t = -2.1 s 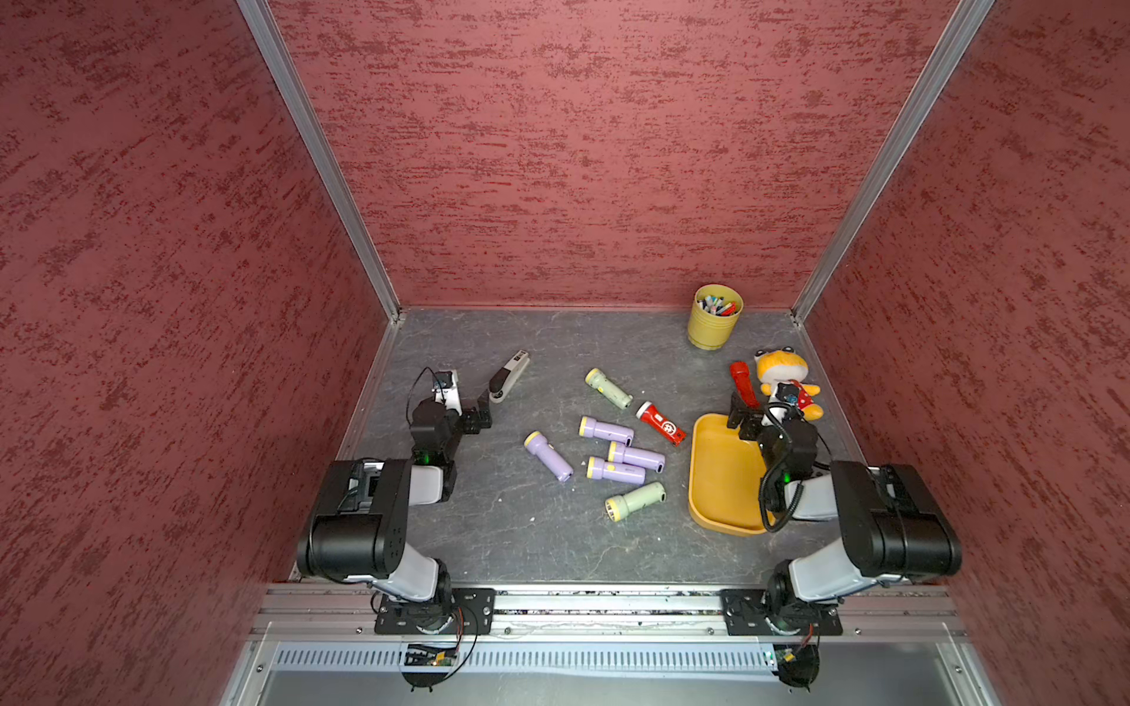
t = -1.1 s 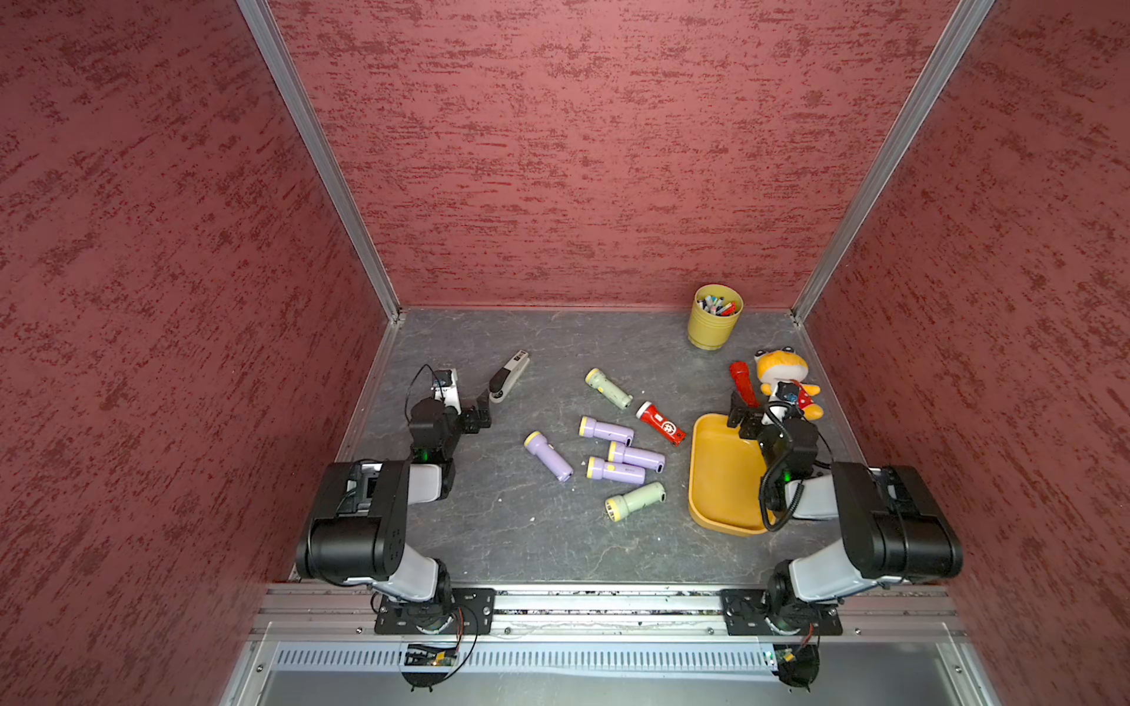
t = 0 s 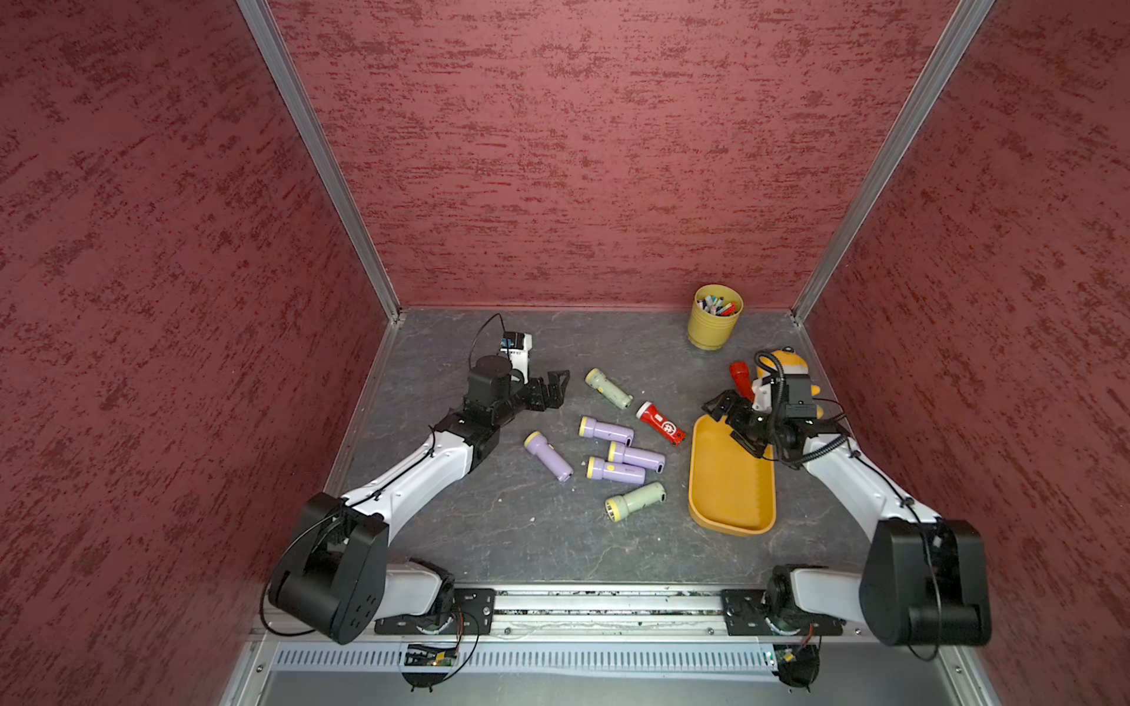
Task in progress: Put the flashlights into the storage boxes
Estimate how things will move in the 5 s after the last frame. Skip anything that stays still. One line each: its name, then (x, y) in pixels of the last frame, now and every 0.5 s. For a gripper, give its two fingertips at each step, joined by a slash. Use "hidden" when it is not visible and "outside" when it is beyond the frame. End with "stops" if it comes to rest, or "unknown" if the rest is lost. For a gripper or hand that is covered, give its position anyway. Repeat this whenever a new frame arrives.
yellow storage tray: (731, 473) (728, 469) (726, 464) (726, 464) (726, 464) (726, 464) (727, 465) (735, 466) (744, 459) stops
robot's left gripper: (530, 370)/(568, 374) (521, 371)/(560, 374) (517, 375)/(557, 377) (509, 380)/(549, 381) (509, 385)/(549, 386) (510, 387)/(550, 388) (509, 391)/(549, 392) (508, 394)/(548, 394) (507, 396)/(547, 397) (504, 400)/(543, 402) (513, 397)/(551, 403)
robot's right gripper: (704, 406)/(731, 433) (674, 405)/(702, 428) (670, 385)/(702, 401) (737, 352)/(764, 360) (720, 376)/(747, 385) (680, 424)/(706, 424) (678, 439)/(697, 436) (686, 443)/(696, 439) (697, 449)/(701, 445) (700, 460)/(709, 444) (691, 409)/(713, 411)

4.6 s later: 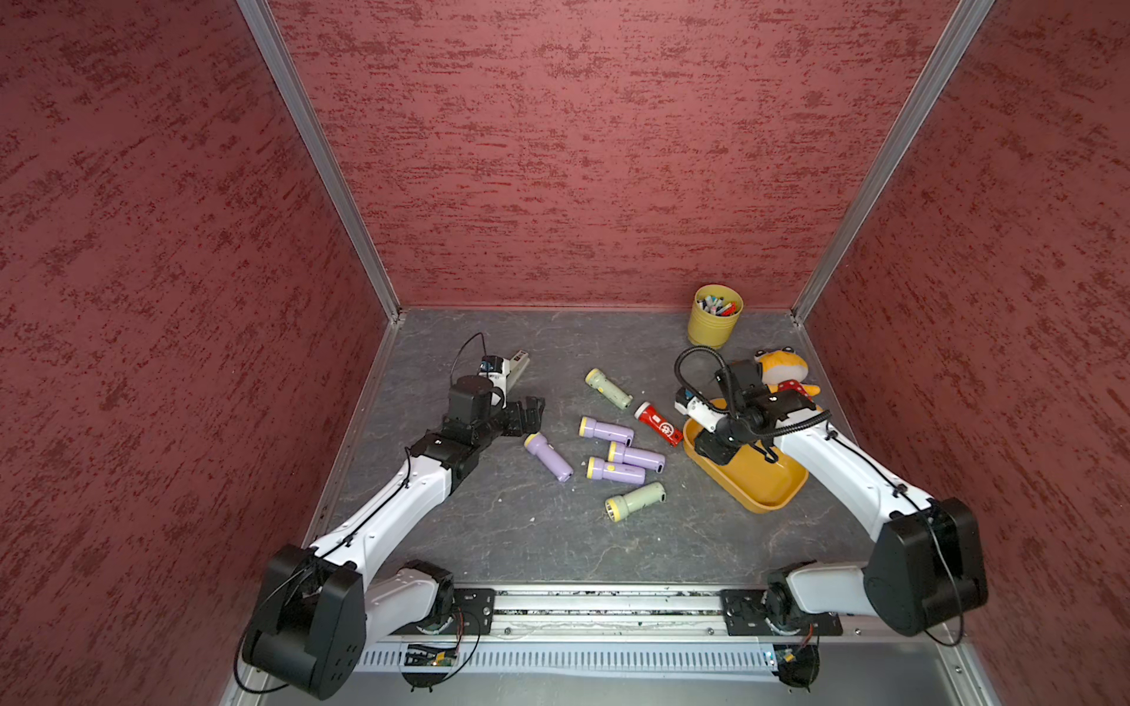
robot's left gripper: (503, 400)/(543, 401) (514, 397)/(552, 403) (516, 395)/(554, 403) (517, 395)/(554, 404) (513, 395)/(550, 403) (512, 395)/(549, 403) (517, 396)/(553, 405) (530, 399)/(563, 411) (541, 395)/(574, 410) (548, 389)/(582, 404) (549, 390)/(583, 405)
robot's right gripper: (697, 451)/(709, 437) (692, 404)/(718, 412) (699, 407)/(721, 427) (686, 400)/(703, 414) (686, 414)/(694, 419) (682, 436)/(687, 437) (668, 455)/(680, 456) (708, 382)/(729, 385) (748, 379)/(769, 382) (738, 377)/(757, 379) (734, 385)/(752, 387)

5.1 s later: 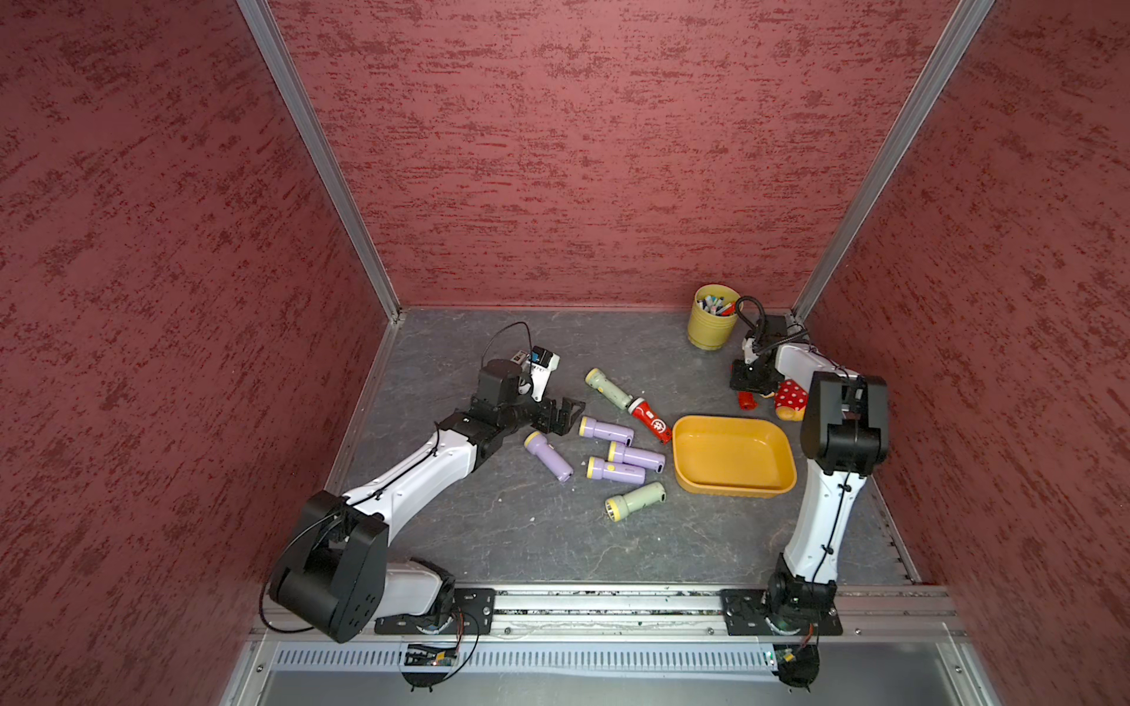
plain red flashlight: (743, 385) (749, 372) (706, 417) (703, 440) (701, 449) (694, 454) stops
robot's left gripper: (550, 391)/(584, 406) (555, 393)/(589, 409) (558, 398)/(592, 417) (556, 400)/(590, 420) (556, 401)/(590, 420) (555, 402)/(589, 421) (555, 402)/(589, 421) (556, 403)/(590, 421) (556, 403)/(590, 421) (536, 404)/(571, 416) (520, 423)/(557, 431)
robot's right gripper: (735, 385)/(751, 387) (740, 371)/(755, 374) (698, 413)/(714, 415) (690, 432)/(705, 435) (689, 445)/(705, 448) (681, 450)/(696, 453) (676, 453)/(694, 457) (679, 451)/(693, 453) (678, 449)/(698, 452) (666, 390)/(688, 388) (643, 411)/(664, 405)

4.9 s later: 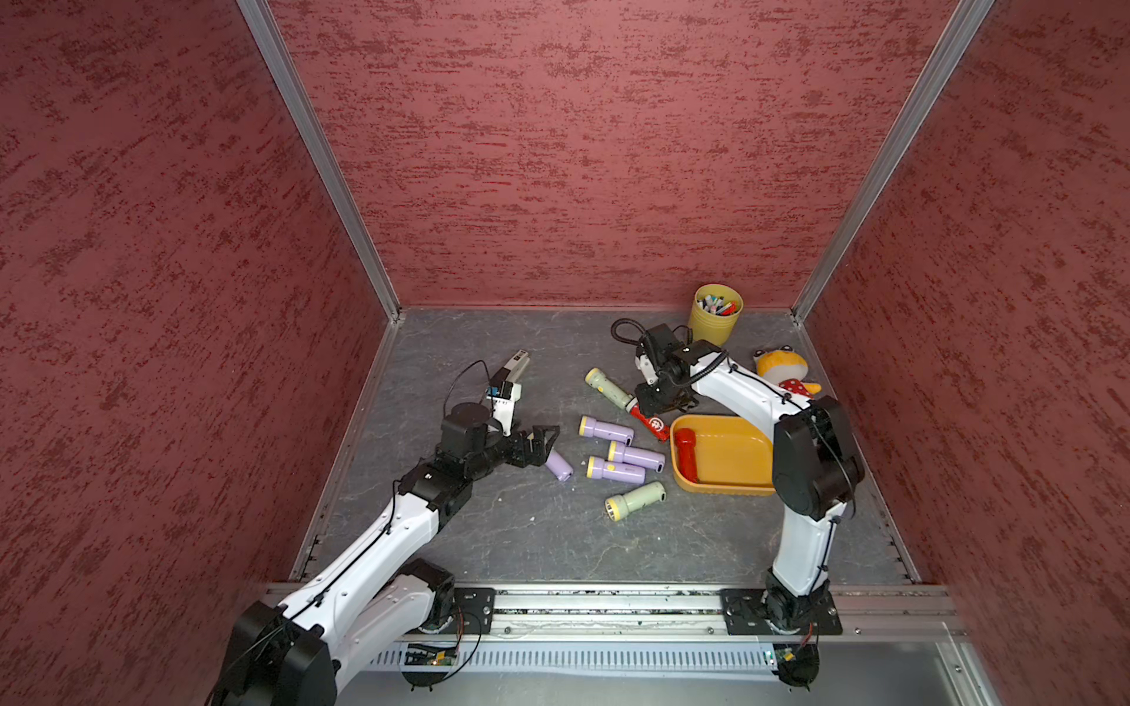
red flashlight with white logo: (646, 418) (648, 418) (649, 417) (663, 411) (705, 414) (714, 448) (710, 451) stops
robot's left gripper: (522, 422)/(558, 430) (519, 425)/(556, 432) (520, 426)/(557, 433) (533, 418)/(570, 428) (573, 414)/(607, 431) (576, 412)/(610, 430) (576, 412)/(610, 430) (573, 410)/(609, 428) (573, 411)/(608, 428) (573, 411)/(608, 429) (556, 412)/(592, 424)
robot's right gripper: (644, 410)/(664, 404) (642, 418)/(661, 410) (642, 419)/(657, 412) (645, 404)/(658, 399) (705, 419)/(721, 419) (704, 441)/(719, 442) (699, 445)/(715, 446) (695, 449)/(714, 451) (695, 446)/(716, 448) (695, 445)/(717, 447) (681, 406)/(703, 406)

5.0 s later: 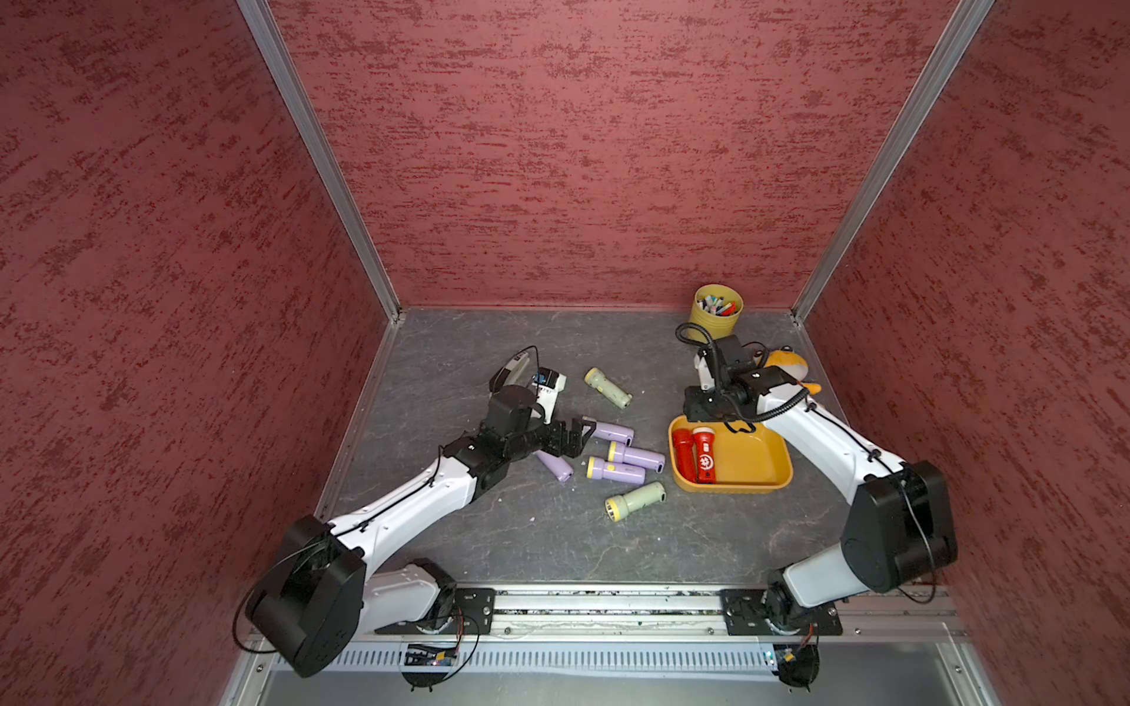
pale green flashlight: (607, 388) (607, 388) (607, 388) (607, 388) (607, 388) (610, 389) (647, 390) (723, 435) (729, 448) stops
robot's left gripper: (558, 413)/(594, 425) (506, 423)/(542, 423) (500, 425)/(537, 424) (502, 427)/(538, 425) (502, 425)/(539, 423) (514, 418)/(551, 419) (558, 407)/(595, 418) (594, 410)/(630, 427) stops
robot's right gripper: (685, 410)/(706, 410) (621, 385)/(642, 377) (599, 380)/(618, 370) (600, 391)/(617, 381) (599, 389)/(613, 380) (601, 390)/(613, 382) (640, 382)/(654, 376) (713, 428)/(729, 428) (721, 440)/(738, 441) stops

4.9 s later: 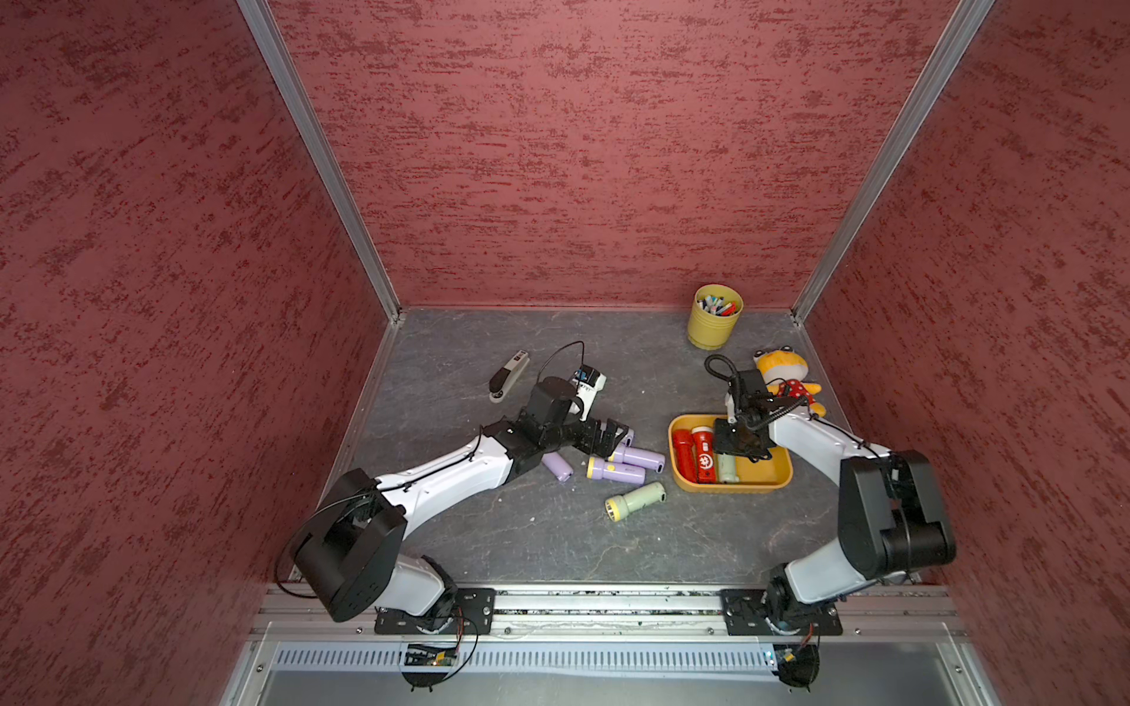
robot's left gripper: (592, 413)/(627, 430) (591, 412)/(626, 429) (590, 413)/(626, 430) (590, 414)/(625, 431) (589, 414)/(625, 431) (563, 413)/(601, 423) (492, 435)/(532, 426) (468, 480)/(506, 455) (469, 495)/(505, 466) stops
robot's right gripper: (714, 446)/(735, 448) (714, 437)/(740, 442) (702, 439)/(740, 450) (695, 437)/(729, 448) (700, 438)/(736, 448) (696, 401)/(730, 404) (613, 399)/(642, 391) (544, 436)/(570, 426) (543, 449)/(566, 438) (540, 455)/(562, 443) (541, 458)/(560, 448)

